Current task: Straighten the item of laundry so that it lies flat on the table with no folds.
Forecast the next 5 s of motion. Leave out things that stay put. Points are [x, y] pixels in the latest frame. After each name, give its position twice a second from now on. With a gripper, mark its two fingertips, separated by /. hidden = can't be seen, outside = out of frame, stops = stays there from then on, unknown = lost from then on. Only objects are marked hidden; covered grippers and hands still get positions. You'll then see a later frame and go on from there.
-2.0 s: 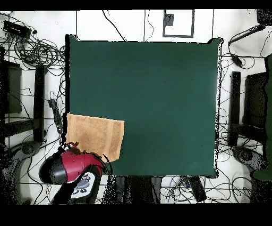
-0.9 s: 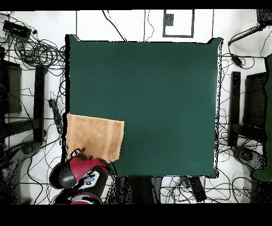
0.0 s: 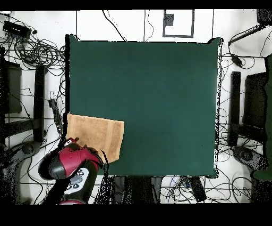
gripper: [80, 138]/[86, 143] [84, 125]/[90, 131] [92, 122]/[97, 129] [89, 135]/[94, 141] [91, 134]/[95, 141] [99, 130]/[104, 137] [100, 133]/[105, 139] [101, 132]/[105, 139] [102, 132]/[106, 138] [120, 127]/[124, 134] [126, 134]/[130, 141]

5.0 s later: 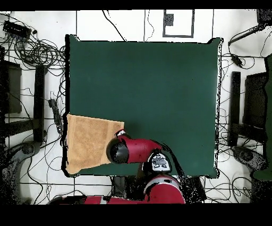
gripper: [126, 134]/[130, 140] [125, 134]/[129, 141] [122, 131]/[127, 138] [119, 128]/[123, 134] [117, 128]/[122, 135] [117, 129]/[122, 136] [118, 129]/[120, 132] [119, 129]/[119, 130] stops

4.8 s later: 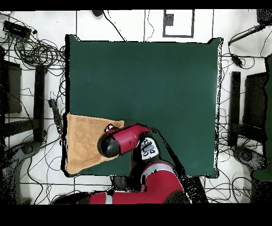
tan towel: [92, 141] [92, 141] [95, 139] [103, 136] [111, 133] [116, 131] [117, 129] [119, 128] [124, 123] [129, 118] [133, 114]
gripper: [119, 130]/[119, 130] [118, 130]/[118, 130] [121, 129]/[121, 129] [137, 126]/[137, 126] [145, 124]/[145, 124] [146, 117]/[147, 117] [147, 114]/[147, 114] [148, 109]/[148, 109] [153, 104]/[153, 104] [156, 96]/[156, 96] [159, 88]/[160, 89]

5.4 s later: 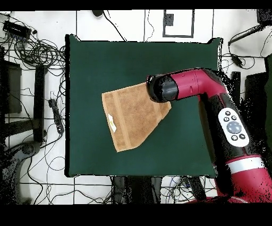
gripper: [155, 80]/[164, 81] [155, 73]/[164, 74] [153, 88]/[161, 88] [140, 99]/[148, 100] [119, 100]/[127, 100] [100, 100]/[109, 101] [96, 105]/[104, 106] [96, 103]/[104, 105] [98, 104]/[106, 107] [100, 99]/[108, 102] [102, 93]/[110, 96]

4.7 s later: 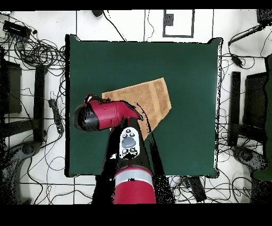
tan towel: [134, 113] [134, 113] [134, 113] [134, 112] [134, 110] [128, 107] [122, 104] [118, 102] [113, 99] [108, 96] [108, 96]
gripper: [101, 94]/[109, 97] [104, 95]/[111, 98] [106, 93]/[112, 96] [110, 93]/[110, 94] [108, 90]/[108, 90] [99, 90]/[99, 90] [90, 89]/[90, 89] [86, 86]/[86, 86] [79, 82]/[79, 82] [73, 79]/[73, 79] [72, 78]/[72, 78]

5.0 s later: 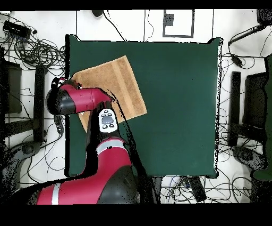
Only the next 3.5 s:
gripper: [72, 78]/[72, 78] [71, 80]/[71, 80] [63, 87]/[72, 90] [62, 90]/[70, 93] [80, 95]/[88, 98] [98, 96]/[106, 100] [107, 100]/[114, 104] [109, 102]/[116, 106]

